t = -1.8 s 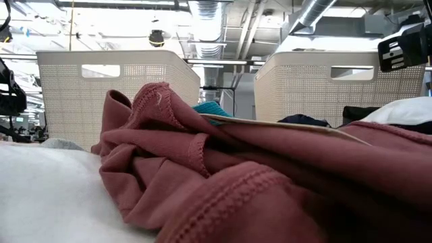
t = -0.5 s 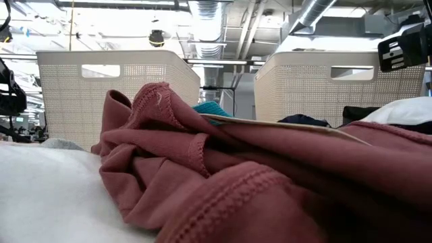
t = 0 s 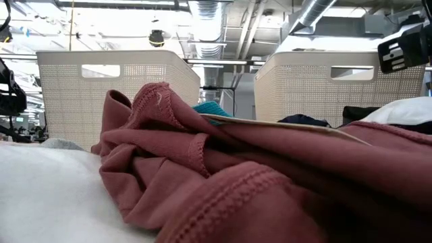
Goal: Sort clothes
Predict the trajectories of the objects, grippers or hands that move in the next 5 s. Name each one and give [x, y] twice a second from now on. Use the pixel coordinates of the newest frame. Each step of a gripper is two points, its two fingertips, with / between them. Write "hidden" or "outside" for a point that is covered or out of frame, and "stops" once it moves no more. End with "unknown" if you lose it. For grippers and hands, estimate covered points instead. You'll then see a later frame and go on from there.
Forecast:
robot's right gripper: [427, 27]/[398, 38] [426, 22]/[398, 40] outside/[396, 9] outside outside/[380, 4] outside/[378, 1] outside/[378, 4] outside/[378, 4] outside/[378, 4] outside/[378, 8] outside/[376, 10]

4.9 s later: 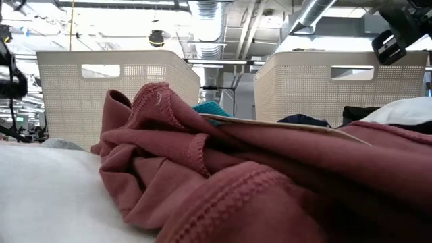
pale pink garment: [9, 143] [9, 143] [9, 143] [9, 143] [9, 143] [11, 133] [16, 108] [21, 83] [41, 57] [84, 31] [124, 16]
robot's right gripper: outside/[377, 8] [394, 1]/[373, 20] [394, 3]/[374, 22] [394, 5]/[374, 24] [395, 12]/[375, 30] [395, 12]/[375, 30] [395, 13]/[375, 31] [395, 17]/[375, 35] stops

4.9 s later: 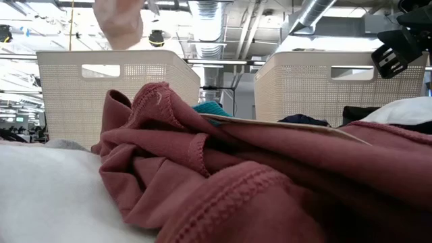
cream perforated basket: [117, 104] [117, 104] [117, 104] [117, 104] [117, 104] [115, 103] [122, 101] [119, 101] [119, 101] [114, 101] [93, 100]
pale pink garment: [119, 10] [147, 41] [164, 59] [127, 68] hidden hidden hidden hidden hidden hidden hidden
robot's left gripper: outside outside [161, 26]/[161, 26] [133, 36]/[133, 36] [140, 74]/[140, 74] [143, 100]/[143, 96] [147, 64]/[147, 57] [129, 39]/[125, 27] [129, 45]/[118, 40] [129, 78]/[125, 77] [143, 84]/[143, 83]
robot's right gripper: [395, 18]/[375, 35] [396, 19]/[375, 36] [396, 21]/[376, 38] [396, 21]/[376, 38] [396, 21]/[376, 38] [396, 22]/[376, 38] [396, 22]/[376, 39] [396, 22]/[376, 38] [393, 23]/[374, 39] [394, 25]/[374, 41] [393, 38]/[374, 52]

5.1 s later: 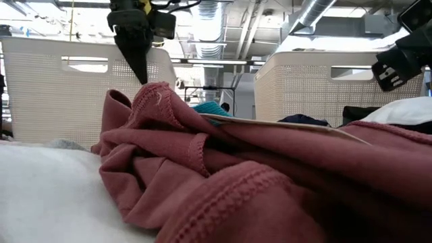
robot's left gripper: [141, 83]/[140, 83] [133, 82]/[128, 80] [142, 43]/[137, 38] outside outside [3, 3]/outside outside outside outside outside outside
robot's right gripper: [394, 42]/[374, 56] [394, 45]/[374, 59] [393, 41]/[374, 55] [393, 41]/[374, 55] [393, 40]/[374, 55] [393, 40]/[374, 55] [393, 40]/[374, 55] [393, 40]/[374, 55] [393, 36]/[373, 51] [385, 44]/[368, 58] [384, 45]/[367, 58]

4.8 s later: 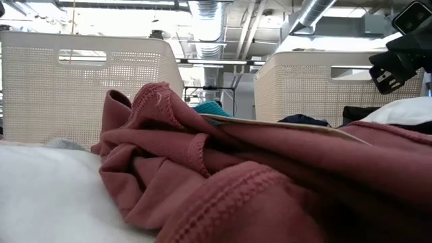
peach garment: [15, 145] [14, 144] [13, 144] [33, 109] [52, 74] [71, 39] [122, 37] [174, 35] [181, 33] [194, 15] [205, 1]
grey garment: [59, 146] [59, 146] [59, 146] [48, 139] [37, 132] [26, 125] [25, 130] [25, 136] stops
robot's right gripper: [384, 45]/[367, 59] [383, 44]/[367, 58] [379, 5]/[362, 24] outside outside outside outside outside outside outside outside

